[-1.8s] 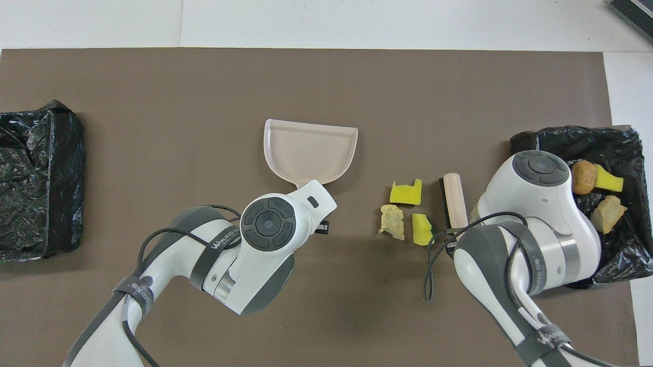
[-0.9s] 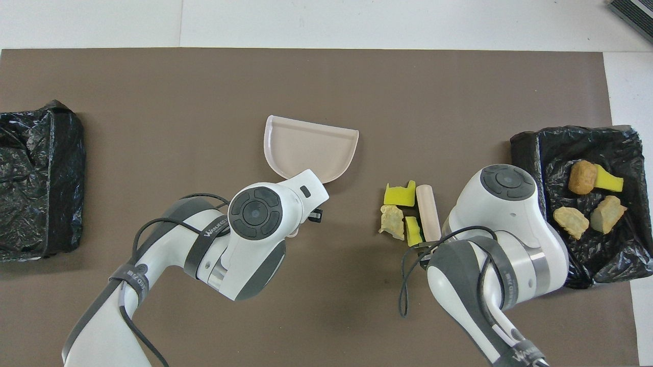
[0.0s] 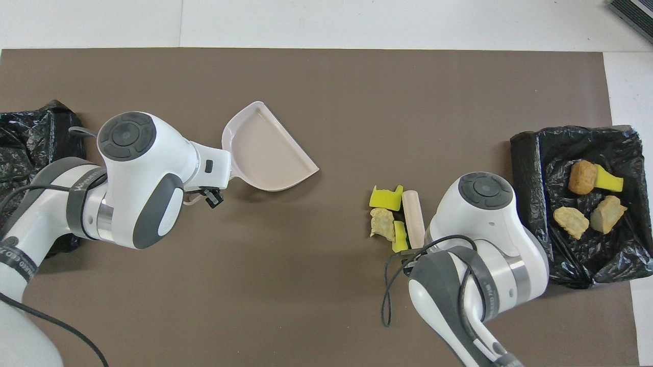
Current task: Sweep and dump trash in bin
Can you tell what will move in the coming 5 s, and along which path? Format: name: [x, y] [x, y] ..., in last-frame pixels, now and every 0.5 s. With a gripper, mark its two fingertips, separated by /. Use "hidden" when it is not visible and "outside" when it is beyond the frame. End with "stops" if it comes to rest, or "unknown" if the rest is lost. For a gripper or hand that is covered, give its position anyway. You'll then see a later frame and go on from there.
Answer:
beige dustpan: [260, 155] [272, 201] [284, 225] [289, 226] [297, 227] [271, 213] [191, 187] [99, 177] [45, 193] [10, 214] hidden
beige hand brush: [419, 253] [390, 258] [363, 260] [346, 255] [325, 248] [329, 260] [331, 287] [328, 296] [328, 294] stops
notched yellow sponge piece: [386, 198] [358, 202] [339, 202] [324, 200] [304, 196] [289, 182] [214, 155] [122, 141] [71, 156] [22, 175] hidden
pale crumpled scrap: [382, 223] [353, 229] [333, 228] [320, 227] [298, 223] [275, 209] [199, 185] [110, 175] [57, 191] [7, 205] [1, 184]
yellow and green sponge piece: [400, 236] [370, 242] [344, 243] [328, 243] [306, 243] [286, 230] [213, 207] [126, 198] [72, 217] [20, 236] hidden
robot's left gripper: [211, 189]/[205, 178] [220, 208]/[220, 195] [230, 226]/[231, 213] [246, 236]/[246, 223] [231, 224]/[232, 211] [179, 202]/[181, 189] [121, 188]/[123, 174] [20, 188]/[21, 173] outside outside outside
robot's right gripper: [431, 278]/[420, 279] [404, 284]/[393, 285] [369, 288]/[359, 287] [328, 282]/[318, 279] [343, 284]/[332, 282] [373, 295]/[361, 295] [337, 320]/[326, 320] [336, 325]/[325, 325] [337, 320]/[324, 320] [344, 307]/[304, 308] [394, 271]/[352, 269]

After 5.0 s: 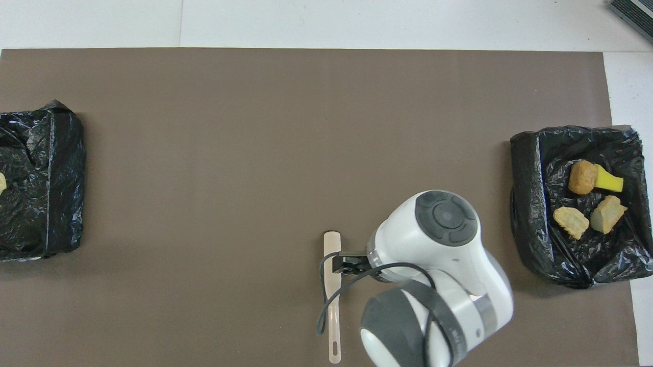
beige dustpan: hidden hidden hidden hidden [27, 185] [122, 166] [154, 159] [282, 131] [321, 130] stops
robot's left gripper: outside outside outside outside outside [107, 209]/[97, 196] [201, 198]/[188, 191] [288, 177]/[276, 174] [322, 182]/[305, 179] [276, 151]/[237, 148] [203, 131]/[161, 130]
robot's right gripper: [386, 273]/[344, 271] [506, 225]/[462, 232] [589, 185]/[545, 192] [626, 172]/[573, 171] outside/[630, 188] outside/[613, 189] outside/[615, 189] outside/[594, 190] outside/[600, 189] outside/[600, 190] [651, 189]/[591, 189]

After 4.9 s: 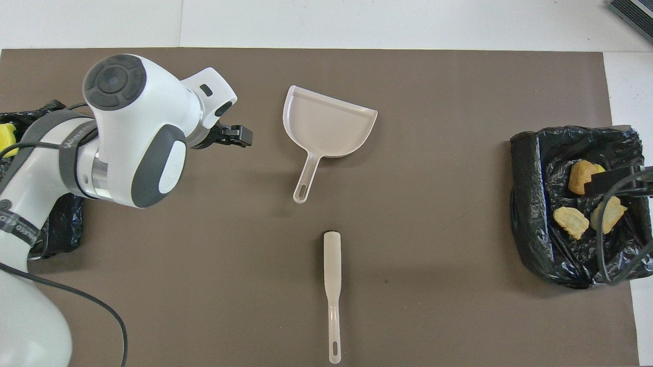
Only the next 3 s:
robot's left gripper: [228, 137]/[187, 135] [140, 137]/[95, 135] [84, 162]/[35, 162] [56, 181]/[4, 184] [70, 184]/[19, 185] [68, 177]/[17, 175] [67, 176]/[15, 173]

